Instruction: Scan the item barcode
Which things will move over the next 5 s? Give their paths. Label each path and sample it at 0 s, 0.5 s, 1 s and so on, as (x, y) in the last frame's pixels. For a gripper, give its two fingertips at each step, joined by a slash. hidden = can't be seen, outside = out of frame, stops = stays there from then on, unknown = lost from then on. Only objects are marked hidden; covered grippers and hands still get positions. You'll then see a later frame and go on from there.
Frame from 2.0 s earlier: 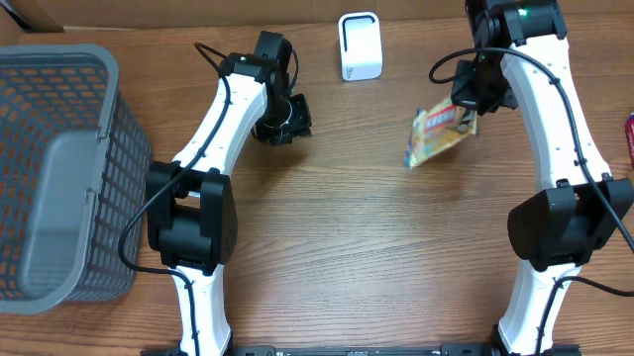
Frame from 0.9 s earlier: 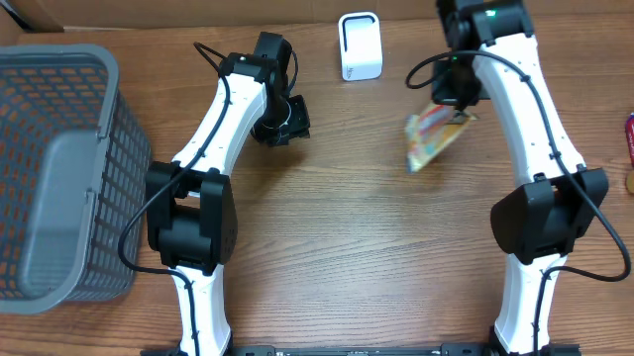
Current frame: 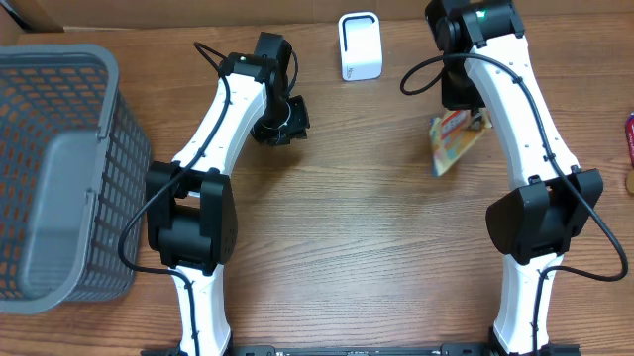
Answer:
yellow plastic packet: (458, 138) (477, 136) (467, 133) (423, 132) (389, 140) (384, 144) stops
robot's left gripper: (292, 141)/(302, 137) (290, 141)/(302, 137) (290, 141)/(301, 137) (289, 142)/(302, 137) (288, 142)/(303, 137) (309, 132)/(313, 130) (363, 116)/(363, 116) (371, 145)/(371, 145) (308, 142)/(308, 142) (322, 137)/(332, 133) (320, 150)/(348, 137)
robot's right gripper: (486, 103)/(486, 103) (513, 95)/(513, 95) (472, 110)/(472, 110) (384, 120)/(386, 120) (345, 125)/(378, 123) (406, 102)/(406, 102) (397, 129)/(397, 129) (399, 136)/(399, 136) (431, 140)/(431, 140) (428, 109)/(456, 115) (429, 106)/(460, 109)

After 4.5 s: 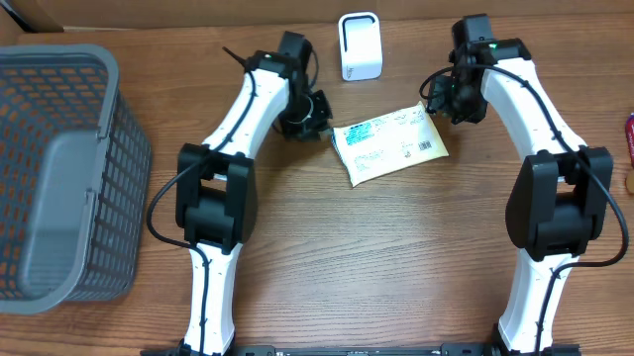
yellow plastic packet: (388, 144) (385, 146) (381, 147) (377, 149) (388, 143) (451, 112) (404, 144) (396, 155) (393, 159) (399, 161) (409, 163)
robot's left gripper: (322, 137)/(332, 133) (320, 150)/(348, 137) (326, 157)/(341, 150) (325, 156)/(337, 151) (330, 149)/(334, 147) (322, 142)/(343, 135) (320, 146)/(343, 138) (325, 145)/(336, 141) (334, 143)/(365, 132) (358, 153)/(378, 146) (361, 154)/(382, 146)
robot's right gripper: (428, 109)/(456, 115) (429, 106)/(460, 109) (413, 121)/(433, 127) (406, 131)/(406, 131) (428, 121)/(428, 121) (465, 96)/(465, 96) (401, 106)/(401, 106) (397, 110)/(409, 110) (434, 103)/(475, 111) (433, 109)/(472, 116) (471, 149)/(479, 152)

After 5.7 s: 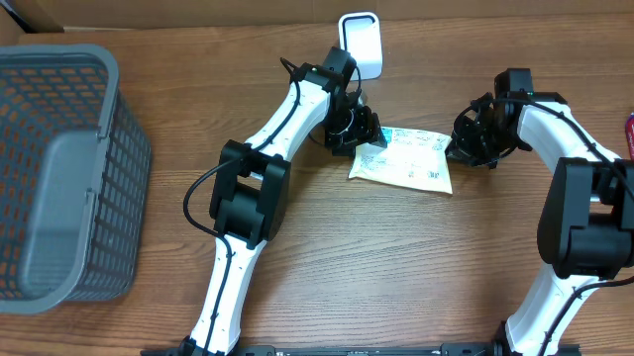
yellow plastic packet: (403, 159) (404, 158) (401, 150) (394, 140) (378, 140) (384, 143) (410, 155) (393, 144) (352, 125) (332, 133) (292, 133)
robot's left gripper: (361, 154)/(384, 146) (371, 151)/(371, 151) (371, 148)/(372, 148) (375, 120)/(375, 120) (377, 115)/(377, 115) (385, 114)/(386, 114) (405, 122)/(405, 122) (396, 111)/(397, 111) (365, 91)/(365, 91) (385, 114)/(385, 114) (383, 122)/(383, 122)
robot's right gripper: (442, 155)/(444, 156) (444, 156)/(447, 157) (442, 156)/(444, 157) (422, 152)/(425, 154) (392, 148)/(396, 150) (403, 141)/(408, 144) (442, 133)/(444, 134) (412, 138)/(413, 138) (354, 133)/(355, 133) (364, 128)/(365, 128) (435, 125)/(439, 127)

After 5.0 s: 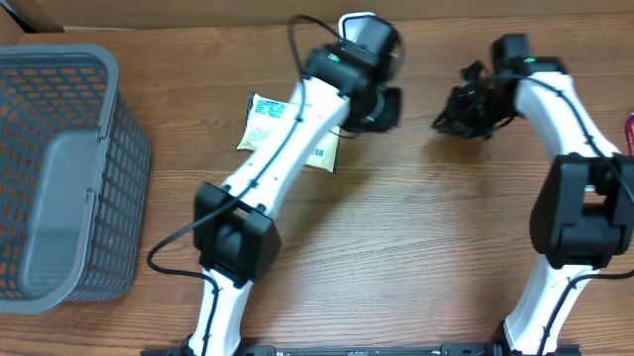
yellow plastic packet: (292, 133) (292, 133) (292, 133) (292, 133) (292, 134) (292, 135) (371, 117) (464, 131) (474, 161) (492, 174) (546, 162)
robot's left gripper: (383, 122)/(383, 122) (246, 104)/(268, 94) (227, 123)/(252, 110) (218, 137)/(242, 125) (223, 135)/(242, 124) (224, 148)/(246, 135) (224, 155)/(255, 136) (224, 156)/(257, 137) (228, 157)/(260, 137) stops
robot's right gripper: (435, 125)/(439, 127) (415, 108)/(434, 115) (356, 100)/(390, 107) (310, 129)/(344, 134) (308, 126)/(338, 133) (323, 132)/(323, 132) (401, 108)/(401, 108) (497, 111)/(497, 111) (491, 138)/(492, 138) (518, 145)/(518, 145) (602, 139)/(603, 139)

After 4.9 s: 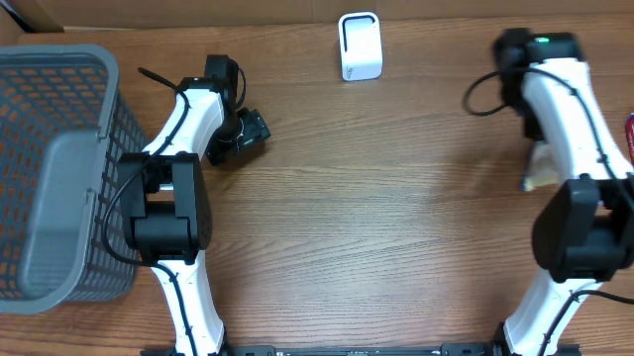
yellow plastic packet: (551, 162) (515, 161) (477, 163) (445, 164) (445, 164) (447, 163) (452, 157) (406, 144) (354, 124) (392, 127) (431, 144)
robot's left gripper: (227, 159)/(261, 140) (227, 158)/(261, 139) (253, 151)/(276, 139) (299, 147)/(320, 134) (282, 151)/(308, 132) stops
robot's right gripper: (589, 136)/(589, 136) (557, 135)/(564, 134) (472, 124)/(472, 124) (416, 121)/(455, 118) (384, 170)/(426, 151) (396, 172)/(433, 155) (423, 163)/(423, 163) (373, 124)/(373, 124) (339, 101)/(339, 101) (396, 131)/(396, 131) (492, 137)/(510, 145)

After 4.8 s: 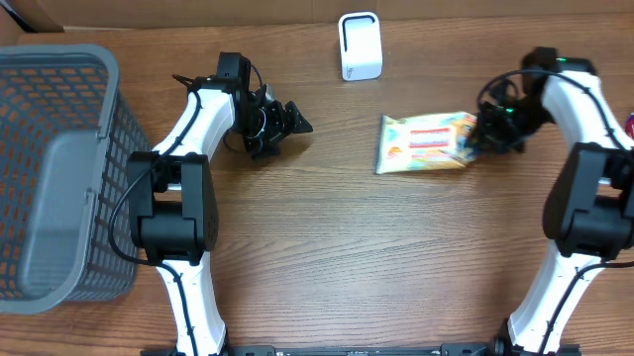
yellow plastic packet: (426, 142) (439, 147) (445, 149) (440, 149) (436, 148) (418, 89) (392, 43) (344, 46) (357, 40) (367, 35) (514, 39)
robot's right gripper: (468, 147)/(475, 151) (463, 108)/(503, 126) (437, 114)/(462, 141) (446, 132)/(459, 164) (439, 143)/(439, 143) (427, 95)/(427, 95) (404, 20)/(404, 20) (362, 41)/(362, 41) (374, 32)/(374, 32) (393, 17)/(393, 17) (502, 16)/(502, 16)

